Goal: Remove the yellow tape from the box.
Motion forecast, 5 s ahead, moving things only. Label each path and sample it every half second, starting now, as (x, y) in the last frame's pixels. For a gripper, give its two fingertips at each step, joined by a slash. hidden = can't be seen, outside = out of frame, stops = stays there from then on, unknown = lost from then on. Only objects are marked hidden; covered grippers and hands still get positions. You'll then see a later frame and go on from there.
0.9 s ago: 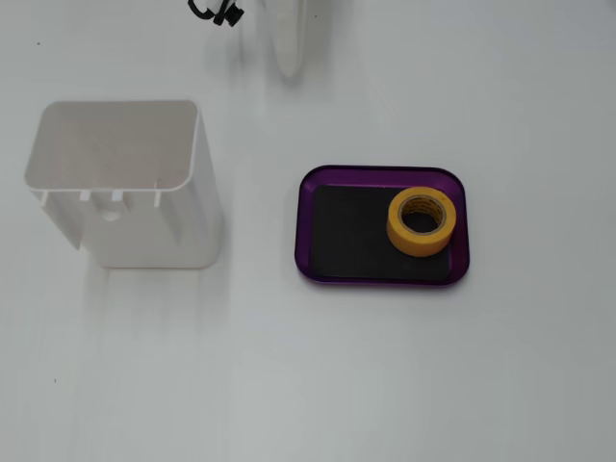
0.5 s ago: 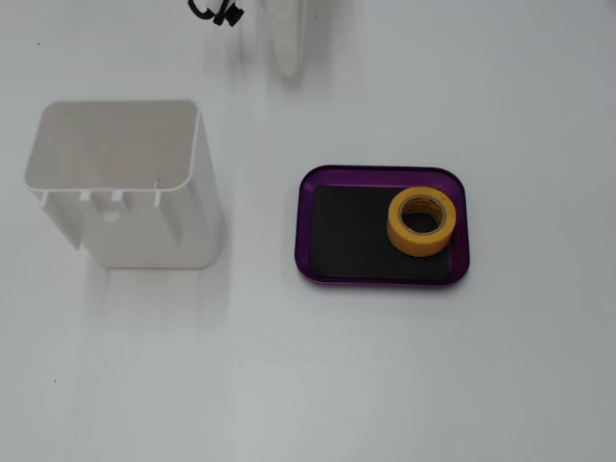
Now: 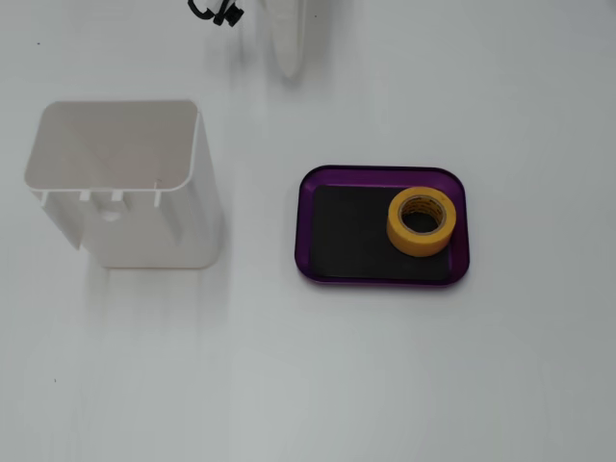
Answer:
yellow tape roll: (422, 221) (422, 221) (422, 221) (422, 221) (422, 221) (422, 221) (422, 221) (421, 222) (416, 222) (406, 203) (398, 60)
white robot gripper: (290, 76)/(290, 69) (287, 72)/(287, 65) (316, 41)/(311, 41) (361, 80)/(348, 72) (417, 168)/(393, 141) (424, 211)/(399, 176) (406, 222)/(383, 186) (408, 223)/(387, 188) (405, 225)/(394, 202) (397, 196)/(388, 180) (390, 52)/(383, 41)

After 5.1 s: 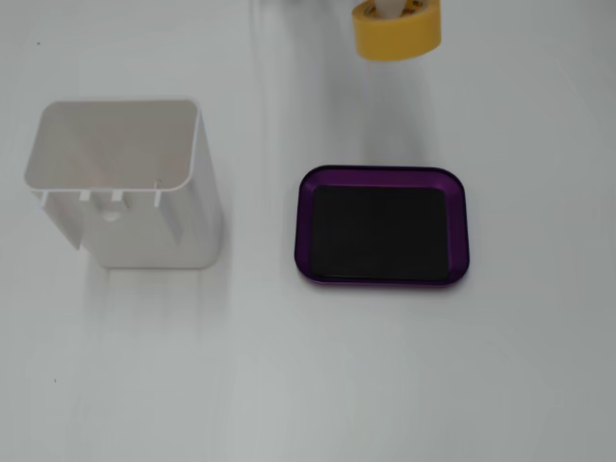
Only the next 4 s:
yellow tape roll: (397, 25) (362, 89) (356, 100) (344, 109) (337, 111) stops
white robot gripper: (389, 17)/(382, 8) (357, 86)/(351, 72) (350, 98)/(344, 79) (335, 108)/(329, 85) (326, 38)/(319, 31) (323, 52)/(319, 48) (315, 86)/(315, 78) (307, 84)/(307, 76) (295, 80)/(295, 72)

